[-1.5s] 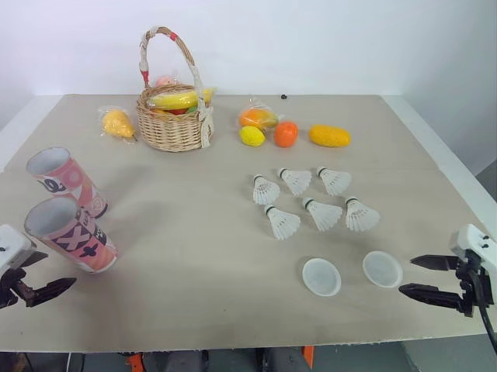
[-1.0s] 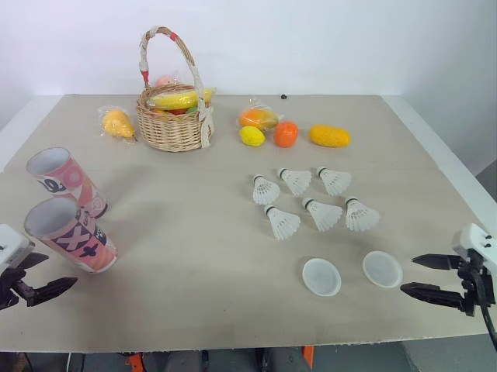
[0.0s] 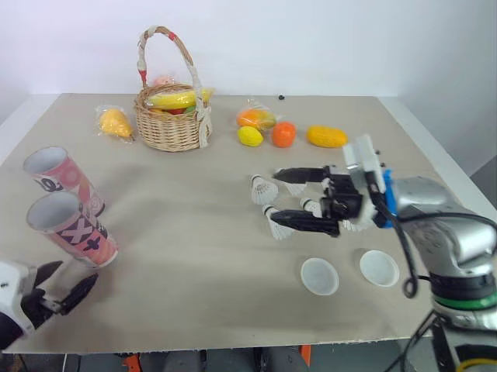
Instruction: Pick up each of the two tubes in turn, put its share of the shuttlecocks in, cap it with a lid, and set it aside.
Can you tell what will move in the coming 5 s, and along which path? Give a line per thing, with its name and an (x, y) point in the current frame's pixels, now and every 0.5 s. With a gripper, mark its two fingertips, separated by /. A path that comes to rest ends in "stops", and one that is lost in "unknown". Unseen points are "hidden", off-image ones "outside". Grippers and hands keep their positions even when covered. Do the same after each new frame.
pink tube with X markings: (74, 230) (75, 225) (77, 219) (87, 218) (128, 225) (148, 238) (151, 243) (154, 242) (158, 241) (160, 240) (162, 238)
white shuttlecock: (280, 222) (280, 222) (280, 222) (280, 222) (279, 222) (276, 222) (277, 221) (271, 216) (229, 218) (196, 227) (177, 231)
left gripper: (63, 262)/(98, 274) (72, 248)/(109, 255) (80, 235)/(121, 235) (90, 230)/(127, 232) (119, 235)/(145, 255) (129, 241)/(135, 270) (132, 245)/(137, 274) (135, 245)/(140, 274) (139, 244)/(146, 273) (141, 243)/(148, 273) (143, 242)/(151, 272)
right gripper: (273, 176)/(269, 216) (253, 185)/(251, 225) (234, 194)/(233, 234) (235, 205)/(232, 244) (269, 224)/(255, 257) (284, 224)/(256, 243) (279, 221)/(252, 229) (271, 220)/(262, 222) (242, 218)/(233, 226) (254, 205)/(236, 223) (259, 194)/(235, 215)

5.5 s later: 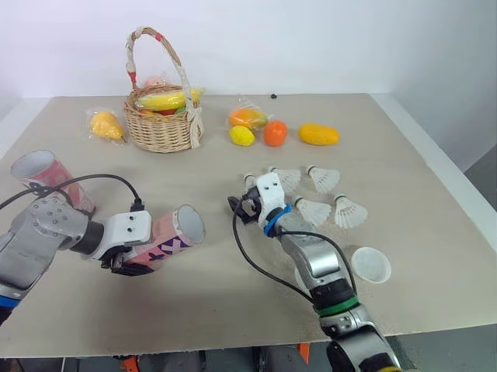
pink tube with X markings: (165, 237) (166, 237) (166, 236) (166, 237) (164, 237) (167, 236) (169, 237) (170, 236) (171, 232) (172, 231) (175, 230)
pink tube with circle markings: (55, 187) (55, 187) (55, 187) (55, 187) (55, 187) (55, 187) (55, 187) (54, 187) (46, 189) stops
white shuttlecock: (255, 188) (246, 180) (221, 202) (195, 222) (181, 229) (184, 229) (185, 228) (186, 228) hidden hidden hidden
white shuttlecock: (313, 211) (313, 211) hidden (313, 211) (308, 211) (308, 211) (307, 210) (289, 208) (215, 215) (195, 220) hidden
left gripper: (146, 241)/(154, 270) (148, 241)/(156, 270) (148, 241)/(157, 270) (149, 242)/(158, 272) (144, 241)/(153, 270) (148, 239)/(155, 269) (149, 242)/(157, 271) (150, 240)/(159, 270) (153, 237)/(163, 266) (153, 236)/(163, 265) (156, 233)/(166, 262)
right gripper: (254, 188)/(229, 198) (245, 181)/(232, 187) (223, 205)/(217, 213) (200, 202)/(193, 234) (313, 199)/(283, 216) (320, 210)/(288, 220) (310, 210)/(281, 213) (285, 210)/(277, 211) (216, 219)/(211, 227) (205, 210)/(203, 216) (181, 215)/(182, 221)

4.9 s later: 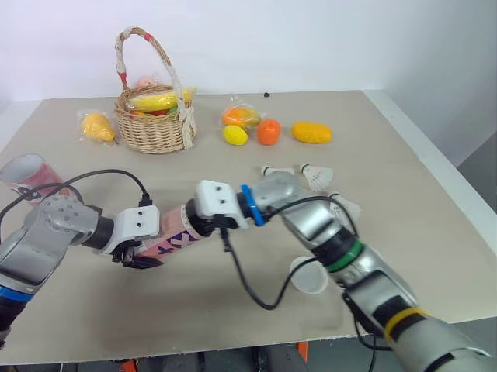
pink tube with X markings: (173, 231) (185, 226) (229, 195) (245, 209) (244, 211) (245, 212) (248, 212) (249, 211) (251, 211) (253, 212) (256, 214)
pink tube with circle markings: (45, 190) (55, 187) (55, 187) (61, 187) (64, 189) (69, 190) (74, 190) stops
white shuttlecock: hidden (198, 218) (232, 177) (247, 195) (245, 196) (245, 197) (248, 198) hidden hidden hidden hidden
round white plastic lid: (311, 276) (315, 276) (315, 276) (315, 276) (315, 275) (290, 229) (252, 169) (251, 189) (253, 189) (255, 189) (259, 191)
left gripper: (154, 234)/(164, 263) (164, 229)/(175, 258) (224, 212)/(243, 228) (242, 220)/(265, 234) (242, 220)/(266, 234) (244, 220)/(268, 233) (247, 220)/(270, 233) (248, 220)/(272, 233) (249, 221)/(272, 234) stops
right gripper: (175, 218)/(176, 223) (204, 205)/(204, 212) (287, 205)/(287, 235) (312, 239)/(309, 274) (309, 248)/(307, 265) (283, 207)/(282, 212) (247, 145)/(245, 151) (246, 169)/(245, 175) (247, 170)/(246, 176) (248, 172)/(247, 178) (250, 176)/(250, 182)

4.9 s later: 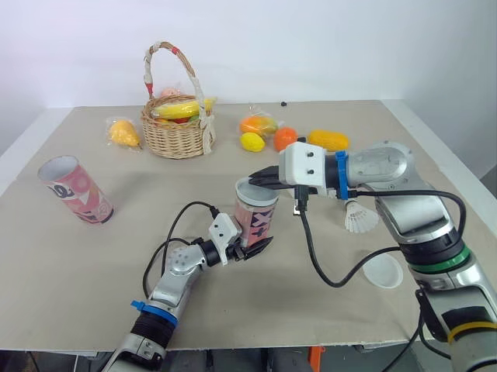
pink tube with X markings: (255, 214) (261, 212) (261, 211) (261, 210) (259, 210) (258, 211) (256, 212) (253, 214) (254, 212) (259, 209) (263, 207)
round white plastic lid: (257, 191) (266, 189) (268, 187) (266, 186) (265, 187) (264, 188) (262, 189) (258, 190) (259, 189) (265, 186) (269, 184)
right gripper: (248, 176)/(248, 182) (257, 174)/(257, 180) (259, 170)/(259, 177) (258, 167)/(258, 173) (256, 169)/(255, 175) (253, 171)/(252, 177) (250, 173)/(249, 179) (246, 174)/(246, 180) (245, 172)/(244, 178) (245, 167)/(245, 173) (251, 171)/(251, 176)

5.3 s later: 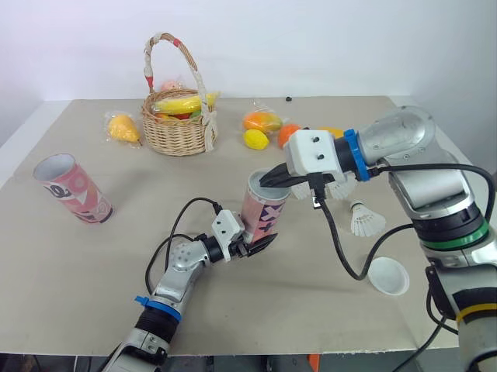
pink tube with X markings: (263, 207) (257, 211) (255, 215) (256, 215) (267, 214) (256, 219) (243, 221) (236, 222) (239, 219) (243, 218) (327, 174)
pink tube with circle markings: (74, 190) (71, 198) (71, 198) (71, 198) (65, 196) (53, 197) (50, 197) (50, 197) (50, 197) (50, 197) (62, 191)
round white plastic lid: (269, 184) (262, 189) (259, 193) (260, 192) (284, 189) (270, 200) (249, 201) (236, 202) (239, 199) (245, 199) (351, 149)
left gripper: (256, 219)/(278, 233) (249, 221)/(271, 236) (248, 224)/(269, 239) (248, 223)/(271, 238) (252, 219)/(274, 245) (244, 219)/(262, 249) (227, 224)/(244, 253) (207, 229)/(220, 260) (221, 230)/(231, 264) (224, 229)/(234, 262) (243, 185)/(258, 221)
right gripper: (259, 181)/(260, 185) (252, 187)/(253, 192) (248, 191)/(249, 196) (245, 193)/(248, 198) (278, 190)/(281, 224) (259, 200)/(260, 242) (259, 191)/(256, 233) (287, 175)/(279, 214) (256, 215)/(241, 248) (250, 219)/(232, 250) (321, 185)/(297, 202)

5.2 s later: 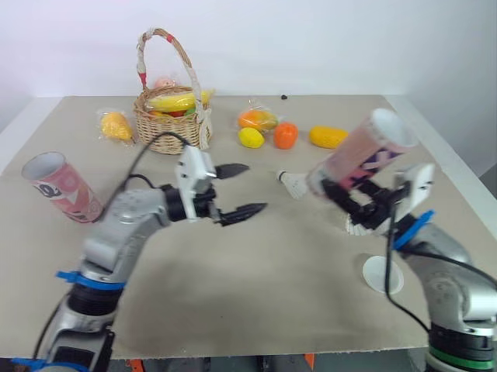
pink tube with X markings: (360, 156) (456, 187) (460, 202) (454, 202) stops
pink tube with circle markings: (66, 189) (66, 189) (66, 189) (66, 189) (66, 189) (68, 188) (71, 185) (74, 181) (79, 176) (101, 176) (130, 177)
round white plastic lid: (394, 129) (483, 161) (480, 181) (478, 181) (478, 183) stops
left gripper: (250, 167)/(268, 205) (296, 191)/(314, 227) (294, 195)/(311, 232) (278, 191)/(294, 225) (212, 195)/(237, 219) (128, 206)/(165, 214) (79, 211)/(116, 208) (79, 199)/(111, 194) (82, 191)/(114, 185) (99, 189)/(129, 190) (121, 189)/(150, 202)
right gripper: (349, 172)/(322, 182) (443, 197)/(414, 200) (446, 209)/(413, 214) (455, 234)/(416, 232) (372, 204)/(345, 220) (269, 175)/(258, 211) (220, 183)/(213, 222) (213, 180)/(204, 217) (214, 179)/(203, 214) (239, 179)/(221, 209) (278, 178)/(251, 200)

